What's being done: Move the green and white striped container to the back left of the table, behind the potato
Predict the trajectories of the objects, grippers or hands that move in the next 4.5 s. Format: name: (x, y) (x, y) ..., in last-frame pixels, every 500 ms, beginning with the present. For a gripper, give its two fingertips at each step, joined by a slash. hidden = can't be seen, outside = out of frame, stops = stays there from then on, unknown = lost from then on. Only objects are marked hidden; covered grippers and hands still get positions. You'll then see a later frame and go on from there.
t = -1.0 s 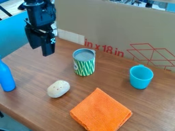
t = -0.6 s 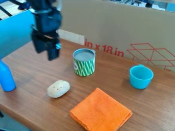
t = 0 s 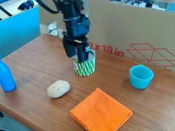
green and white striped can: (84, 62) (84, 62) (84, 62) (83, 60) (79, 53) (58, 46) (46, 48) stops
black robot gripper: (72, 56)/(83, 62) (81, 53)/(92, 60) (79, 55)/(91, 62) (78, 53)/(89, 60) (73, 47)/(85, 53) (52, 41)/(64, 46) (40, 42)/(53, 47) (42, 35)/(56, 40) (38, 42)/(51, 48) (42, 50)/(54, 57)

